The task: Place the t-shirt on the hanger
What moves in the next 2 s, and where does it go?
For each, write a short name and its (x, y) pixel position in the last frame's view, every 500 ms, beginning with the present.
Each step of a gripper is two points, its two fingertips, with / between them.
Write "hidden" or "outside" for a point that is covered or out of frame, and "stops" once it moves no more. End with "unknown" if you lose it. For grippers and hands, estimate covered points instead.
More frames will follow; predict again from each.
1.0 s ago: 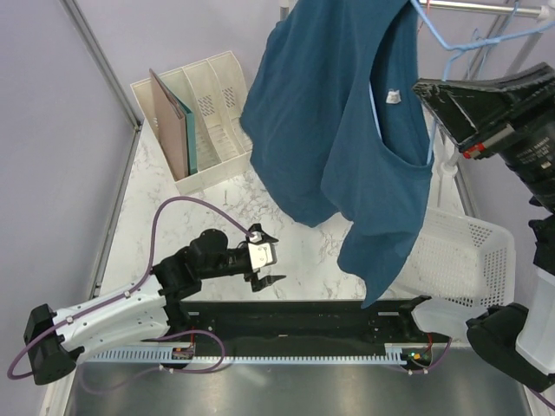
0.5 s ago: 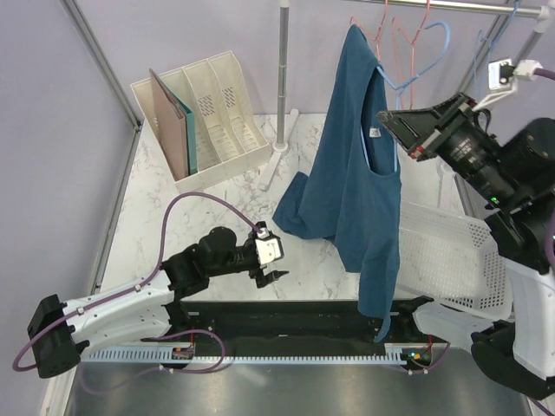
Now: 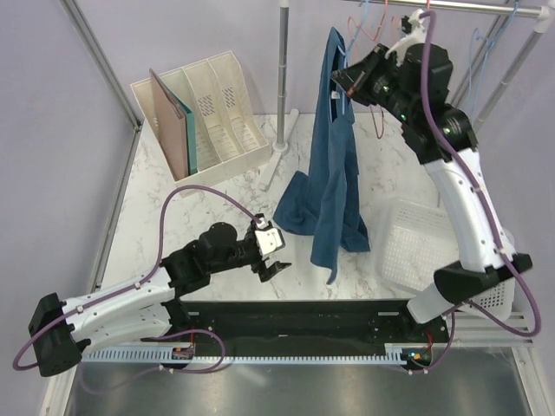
dark blue t-shirt: (329, 166) (313, 137) stops
light blue hanger: (343, 69) (332, 48) (329, 51) (333, 54) (333, 54)
robot's left gripper: (280, 232)/(291, 262) (275, 225)/(288, 254) (271, 222)/(285, 252) (250, 207)/(269, 231) (217, 177)/(242, 192)
robot's right gripper: (336, 74)/(336, 74) (327, 46)/(327, 46) (320, 52)/(321, 53) (317, 70)/(342, 77) (358, 128)/(390, 113)

